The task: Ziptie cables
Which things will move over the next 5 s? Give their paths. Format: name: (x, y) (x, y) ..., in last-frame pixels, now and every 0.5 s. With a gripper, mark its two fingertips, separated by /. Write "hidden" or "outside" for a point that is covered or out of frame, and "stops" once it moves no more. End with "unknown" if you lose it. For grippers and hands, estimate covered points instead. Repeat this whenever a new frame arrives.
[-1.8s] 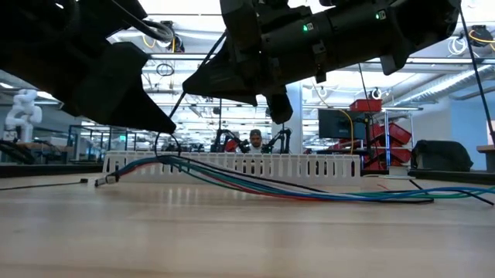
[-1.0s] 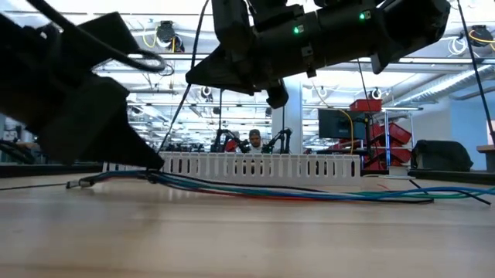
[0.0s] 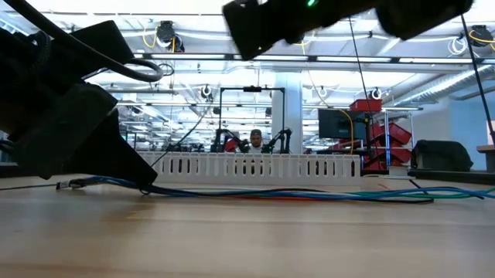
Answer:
black zip tie: (179, 142) (184, 135) (188, 128) (190, 123) (192, 119) (192, 106) (192, 101) (195, 124) (198, 144) (202, 156) (203, 163)
robot's left gripper: (151, 176)/(152, 177) (157, 168)/(158, 168) (164, 163)/(165, 163) (165, 162)/(166, 162) (163, 170)/(165, 171) (164, 170)/(165, 170) (162, 176)/(163, 176) (155, 119)/(163, 116) (133, 125)/(141, 126) (51, 136)/(62, 142) outside
robot's right gripper: (230, 37)/(235, 35) (226, 16)/(241, 33) (168, 123)/(182, 137) (171, 134)/(172, 135) (172, 135)/(172, 135) (173, 113)/(173, 113) (174, 108)/(174, 108) (189, 119)/(200, 122) (247, 93)/(266, 89) (243, 45)/(252, 60) (244, 46)/(252, 62)

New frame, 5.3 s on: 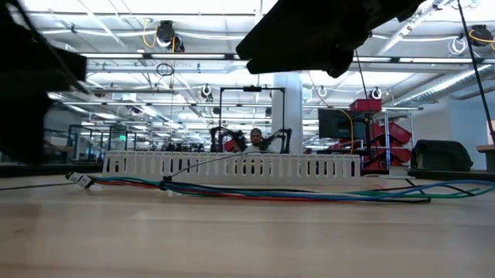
robot's left gripper: (28, 159)/(39, 163) (73, 186)/(85, 190) (91, 177)/(100, 179) (83, 180)/(91, 182) (86, 191)/(86, 191) (140, 122)/(140, 122) (34, 154)/(36, 154) outside outside outside outside
robot's right gripper: (240, 51)/(248, 66) (242, 53)/(250, 68) (246, 62)/(254, 75) (250, 68)/(257, 81) (253, 66)/(260, 79) (254, 70)/(262, 82) (260, 73)/(267, 86) (267, 75)/(272, 88) (263, 75)/(270, 88) (263, 74)/(270, 87) (252, 55)/(261, 73)

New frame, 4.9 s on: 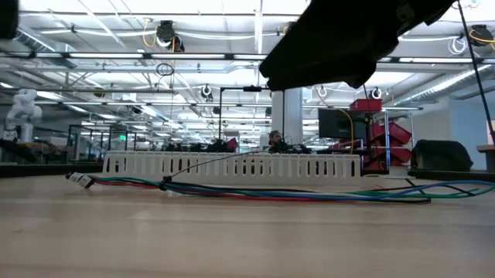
black zip tie: hidden hidden hidden hidden (158, 103) (168, 82) (180, 93) (174, 102) (180, 105) stops
robot's left gripper: outside outside outside (154, 22)/(154, 22) (169, 98)/(169, 98) (176, 78)/(176, 78) (182, 98)/(182, 98) (174, 106)/(174, 106) (181, 110)/(181, 110) stops
robot's right gripper: (261, 71)/(268, 85) outside outside outside (274, 37)/(285, 52) (288, 12)/(297, 25) outside (304, 52)/(312, 58) (207, 47)/(219, 63) (211, 46)/(225, 63) (214, 58)/(227, 72)

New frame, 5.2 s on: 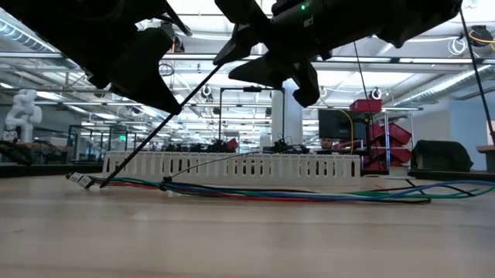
robot's left gripper: (181, 109)/(181, 109) (181, 109)/(181, 109) (146, 73)/(146, 73) outside outside outside outside outside outside outside outside
robot's right gripper: (215, 61)/(227, 73) (221, 65)/(221, 66) (207, 27)/(207, 27) outside outside outside outside outside outside outside outside

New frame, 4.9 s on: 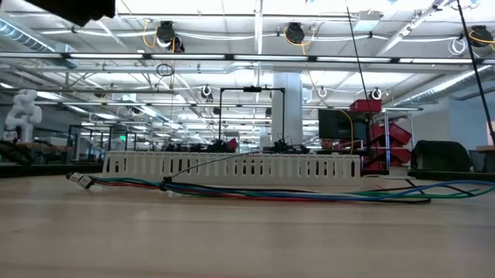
black zip tie: hidden hidden hidden hidden (360, 141) (367, 131) (363, 127) (355, 130) (353, 133) stops
robot's left gripper: outside outside outside outside (345, 10)/(345, 10) (342, 31)/(342, 31) (336, 44)/(336, 44) (337, 44)/(337, 44) (336, 46)/(336, 46) (336, 45)/(336, 45) (333, 41)/(333, 41)
robot's right gripper: outside outside outside outside outside outside outside outside/(311, 19) (299, 17)/(299, 17) (306, 9)/(305, 22) (310, 8)/(309, 21)

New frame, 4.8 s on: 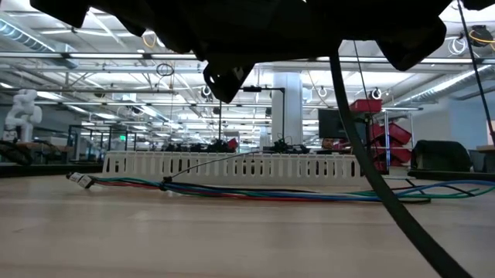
multicolored cable bundle: (282, 195) (282, 195) (282, 195) (282, 195) (276, 193) (267, 186) (246, 156) (238, 160) (231, 174) (224, 192) (220, 198)
black zip tie: (203, 163) (203, 163) (203, 163) (203, 163) (197, 163) (190, 157) (176, 122) (176, 131) (175, 149) (171, 168) (170, 176)
black zip tie: (351, 133) (355, 133) (332, 100) (312, 75) (310, 76) (305, 80) (284, 95) (288, 125) (290, 146) (288, 160) (287, 166)
robot's left gripper: (335, 41)/(335, 41) (333, 45)/(333, 44) (211, 152)/(208, 152) (195, 163)/(187, 173) (192, 197)/(185, 205) (175, 187)/(175, 188) (179, 136)/(179, 136) (184, 129)/(182, 131) (193, 131)/(184, 138) (244, 111)/(252, 113) (273, 81)/(280, 77)
robot's right gripper: (310, 5)/(308, 29) (307, 11)/(307, 11) (307, 8)/(307, 8) outside outside outside (268, 3)/(268, 3) (288, 97)/(288, 97) (269, 142)/(269, 142) (270, 130)/(270, 130) (270, 131)/(270, 131)

